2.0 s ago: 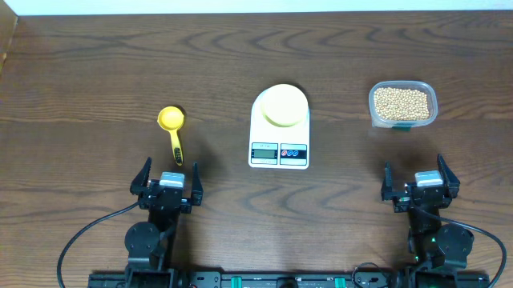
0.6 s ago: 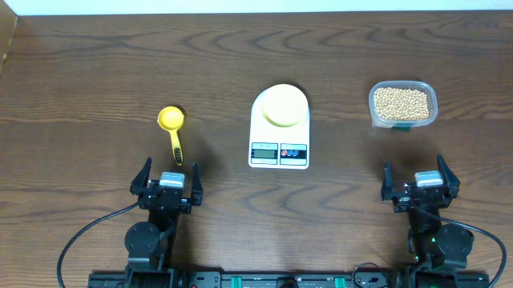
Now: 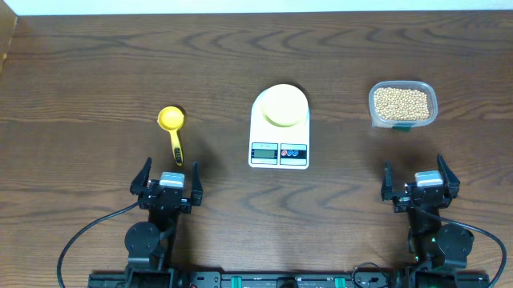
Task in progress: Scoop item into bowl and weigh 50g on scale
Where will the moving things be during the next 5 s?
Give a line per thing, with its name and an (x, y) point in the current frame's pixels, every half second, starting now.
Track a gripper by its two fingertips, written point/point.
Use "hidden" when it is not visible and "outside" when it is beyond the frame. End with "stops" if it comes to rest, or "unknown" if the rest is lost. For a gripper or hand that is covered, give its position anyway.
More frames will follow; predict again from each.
robot's left gripper: (153, 159)/(194, 165) (153, 159)/(194, 165) (150, 159)/(192, 164) (147, 161)/(189, 163) (143, 148)/(186, 151) (142, 129)/(187, 134) (150, 123)/(193, 127) (179, 133)/(215, 139) (168, 107)/(206, 109) (134, 101)/(161, 98) (152, 120)/(171, 117)

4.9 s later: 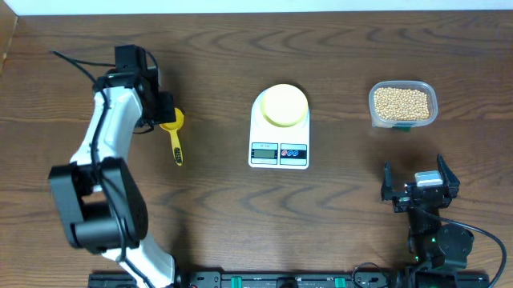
yellow measuring scoop: (172, 131) (172, 131) (172, 131) (172, 131) (174, 132) (175, 132) (175, 125) (175, 118) (179, 101) (183, 84) (191, 76)
robot's left gripper: (150, 117)/(170, 114) (147, 119)/(163, 115) (154, 117)/(165, 115) (158, 117)/(168, 115) (161, 116)/(167, 115) (162, 116)/(167, 115) (165, 120)/(167, 120) (160, 108)/(161, 108) (132, 73)/(133, 72) (156, 73)/(156, 72) (175, 71)/(176, 70)

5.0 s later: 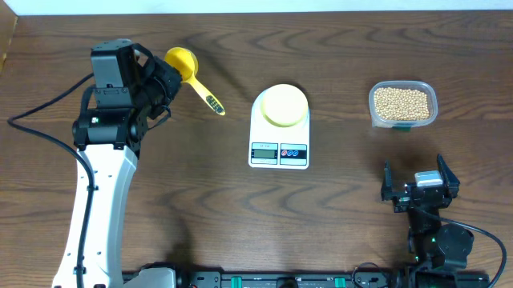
yellow measuring scoop: (191, 76) (190, 68) (186, 59) (182, 50) (191, 49) (216, 58) (237, 67) (241, 69) (243, 71) (244, 71) (257, 73)
robot's left gripper: (175, 71)/(176, 70) (174, 64)/(174, 63) (168, 57)/(169, 56) (164, 45)/(165, 44) (173, 46)/(174, 45) (202, 57)/(203, 55) (226, 65)/(226, 64) (226, 65)/(226, 64) (227, 68)/(228, 66) (230, 71)/(231, 69) (242, 71)/(242, 70)
robot's right gripper: (387, 163)/(435, 157) (387, 163)/(435, 157) (387, 163)/(435, 157) (387, 163)/(435, 157) (387, 163)/(435, 157) (387, 161)/(436, 155) (341, 198)/(375, 163) (338, 210)/(365, 170) (345, 189)/(358, 141) (336, 117)/(348, 88) (291, 108)/(310, 90)

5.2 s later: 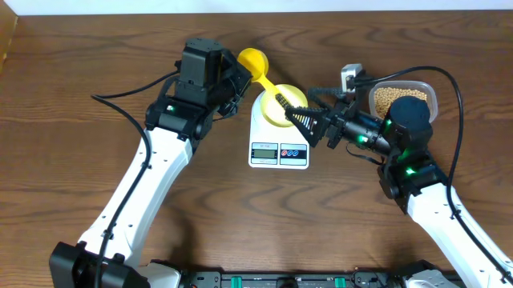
yellow measuring scoop: (263, 74) (277, 81) (290, 88) (293, 90) (292, 92) (291, 93) (292, 94) (308, 91) (338, 81) (355, 74) (357, 78)
robot's left gripper: (247, 73)/(248, 72) (263, 83)/(263, 81) (275, 92)/(276, 91) (278, 96)/(279, 95) (277, 98)/(278, 96) (276, 98)/(277, 96) (276, 104)/(281, 93) (258, 105)/(275, 79) (233, 93)/(261, 82) (221, 109)/(256, 109) (258, 142)/(261, 143)
robot's right gripper: (288, 111)/(307, 94) (296, 98)/(310, 93) (297, 97)/(306, 95) (298, 98)/(302, 97) (294, 100)/(299, 99) (292, 103)/(295, 102) (293, 102)/(293, 102) (311, 98)/(311, 98) (341, 81)/(341, 81) (357, 83)/(357, 83) (359, 84)/(359, 84)

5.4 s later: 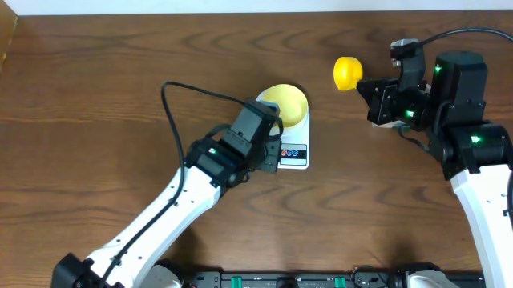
robot's left gripper: (269, 145)/(271, 146) (292, 156)/(293, 157) (285, 154)/(286, 154) (285, 153)/(286, 154) (284, 148)/(286, 149) (284, 148)/(286, 148) (284, 147)/(285, 148) (284, 150)/(285, 150) (283, 150)/(285, 151) (285, 148)/(286, 149) (280, 152)/(281, 153)

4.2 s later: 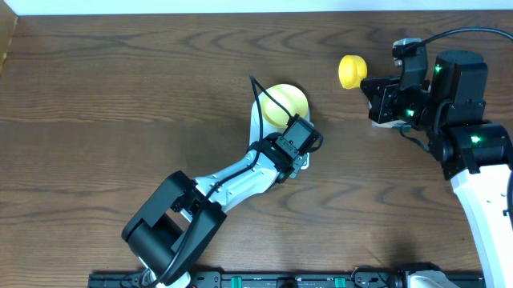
yellow measuring scoop: (362, 80) (362, 82) (362, 84) (362, 88) (365, 83) (383, 70) (399, 67) (408, 69) (412, 70) (409, 70) (404, 69)
robot's left gripper: (284, 149)/(285, 150) (285, 146)/(286, 146) (287, 147)/(288, 148) (281, 134)/(282, 135) (271, 125)/(272, 125) (156, 73)/(158, 72) (164, 95)/(169, 93) (165, 97)/(169, 95) (175, 97)/(180, 95) (167, 98)/(199, 86) (222, 112)/(223, 112)
robot's right gripper: (362, 83)/(362, 83) (362, 83)/(362, 83) (362, 84)/(362, 84) (362, 91)/(362, 91) (362, 87)/(362, 87) (381, 73)/(381, 73) (398, 67)/(398, 67) (407, 71)/(407, 71) (409, 72)/(409, 72) (404, 71)/(404, 71) (399, 72)/(399, 72)

